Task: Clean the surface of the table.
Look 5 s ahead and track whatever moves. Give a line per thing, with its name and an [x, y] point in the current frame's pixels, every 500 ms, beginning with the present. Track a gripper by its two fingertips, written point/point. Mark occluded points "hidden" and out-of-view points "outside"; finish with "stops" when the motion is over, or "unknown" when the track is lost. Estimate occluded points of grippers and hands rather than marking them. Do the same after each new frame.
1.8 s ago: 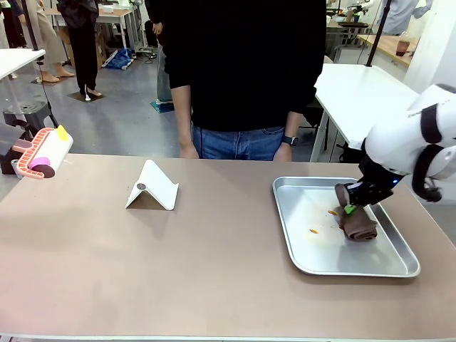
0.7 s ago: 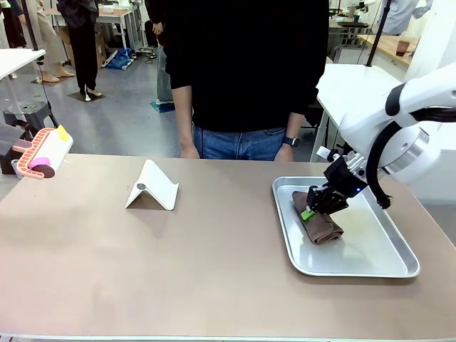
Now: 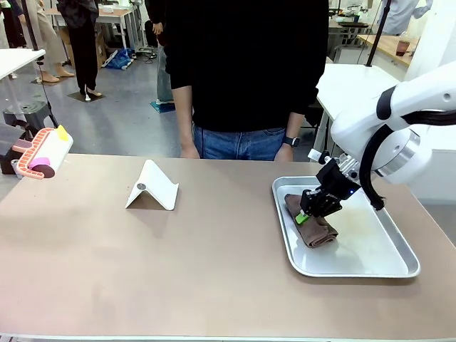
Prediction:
brown cloth: [311, 222] [319, 208] [326, 193] [334, 179] [371, 162] [389, 164] [391, 170] [385, 177] [371, 192] [357, 207] [343, 215]
robot's right gripper: [301, 223]/[298, 222] [312, 220]/[309, 220] [320, 216]/[317, 215] [336, 174]/[335, 172] [379, 154]/[381, 150] [402, 159]/[405, 156] [400, 163]/[402, 160] [391, 171]/[393, 168] [375, 186]/[374, 184] [361, 204]/[359, 203] [339, 219]/[336, 218]

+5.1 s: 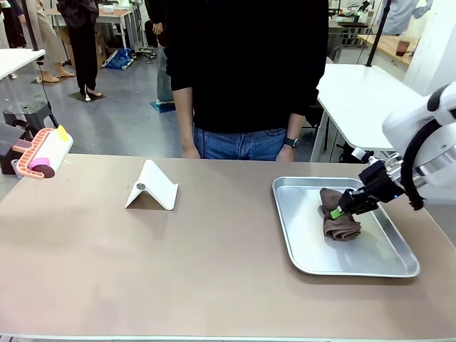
brown cloth: [340, 216] [326, 214] [315, 192] [329, 170] [356, 165] [374, 174] [411, 188] [430, 191] [430, 190] [430, 190] [423, 188]
robot's right gripper: [336, 218]/[333, 217] [319, 215]/[317, 214] [309, 198]/[308, 197] [333, 163]/[334, 161] [368, 159]/[370, 156] [372, 166]/[374, 163] [422, 181]/[425, 178] [439, 185]/[442, 181] stops

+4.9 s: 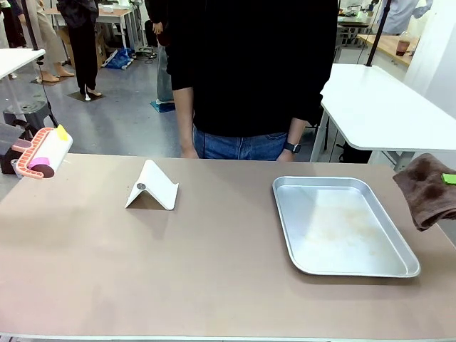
brown cloth: [430, 190] [394, 180] [323, 174] [278, 187] [269, 191] [244, 193] [236, 197] [235, 202] [242, 206] stops
lint roller with black handle: [36, 150] [38, 141] [64, 120] [102, 119] [109, 120] [130, 133] [148, 149] [155, 162] [156, 169] [156, 173] [156, 174]
robot's left gripper: outside outside [30, 98]/[28, 106] [83, 96]/[80, 103] [84, 98]/[80, 105] [113, 113]/[109, 119] [134, 130]/[129, 135] [143, 145]/[137, 150] [144, 152]/[138, 156] [146, 156]/[140, 160] [146, 158]/[140, 162]
robot's right gripper: [440, 184]/[443, 181] [410, 177]/[413, 173] [325, 163]/[325, 160] [269, 185]/[268, 182] [270, 185]/[269, 183] [243, 185]/[241, 183] [231, 194]/[230, 192] [234, 194]/[232, 192] [241, 200]/[239, 198] stops

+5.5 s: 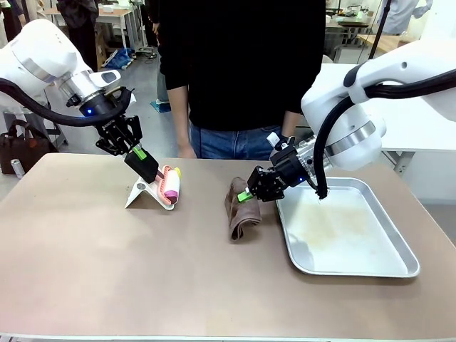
brown cloth: [243, 208] [243, 208] [246, 213] [249, 217] [250, 217] [251, 217] [253, 217] stops
robot's left gripper: [144, 160]/[139, 164] [144, 162]/[139, 165] [145, 164]/[139, 167] [145, 164]/[139, 167] [149, 157]/[131, 169] [148, 154]/[126, 168] [142, 141]/[120, 158] [127, 119]/[107, 138] [109, 109]/[91, 130] [60, 96]/[52, 126] [18, 109]/[24, 147]
robot's right gripper: [242, 202]/[239, 200] [242, 202]/[240, 200] [247, 209]/[244, 208] [253, 216]/[250, 215] [264, 216]/[243, 210] [266, 216]/[243, 209] [265, 207]/[241, 200] [273, 178]/[248, 173] [298, 171]/[276, 159] [334, 180]/[330, 154] [389, 166]/[410, 128]

